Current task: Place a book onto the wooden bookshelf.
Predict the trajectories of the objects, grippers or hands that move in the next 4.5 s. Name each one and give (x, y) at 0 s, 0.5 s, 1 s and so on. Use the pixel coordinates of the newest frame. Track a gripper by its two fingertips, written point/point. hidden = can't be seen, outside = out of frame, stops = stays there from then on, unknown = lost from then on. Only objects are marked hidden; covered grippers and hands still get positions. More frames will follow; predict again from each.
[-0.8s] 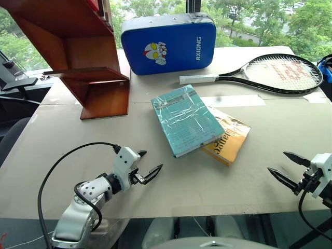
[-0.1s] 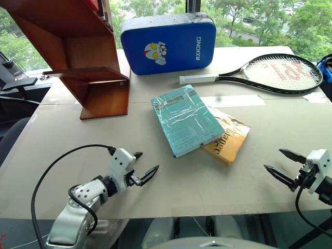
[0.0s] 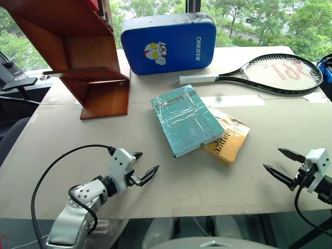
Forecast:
teal plastic-wrapped book: (187, 120) (187, 120) (190, 117) (197, 84) (191, 49) (155, 16) (117, 36) (79, 56) stops
left gripper: (143, 153)/(159, 165) (165, 141)/(169, 138) (177, 138)/(181, 132) (178, 118)/(182, 115) (153, 75)/(154, 72) (87, 7)/(82, 0) (56, 29)/(50, 21) (25, 50)/(19, 42) (63, 75)/(80, 85) (118, 112)/(138, 129)
right gripper: (278, 149)/(262, 164) (273, 136)/(263, 161) (276, 133)/(265, 159) (277, 122)/(266, 148) (279, 100)/(268, 125) (281, 61)/(272, 83) (280, 58)/(271, 77) (279, 56)/(269, 71) (274, 76)/(262, 92) (270, 103)/(257, 117)

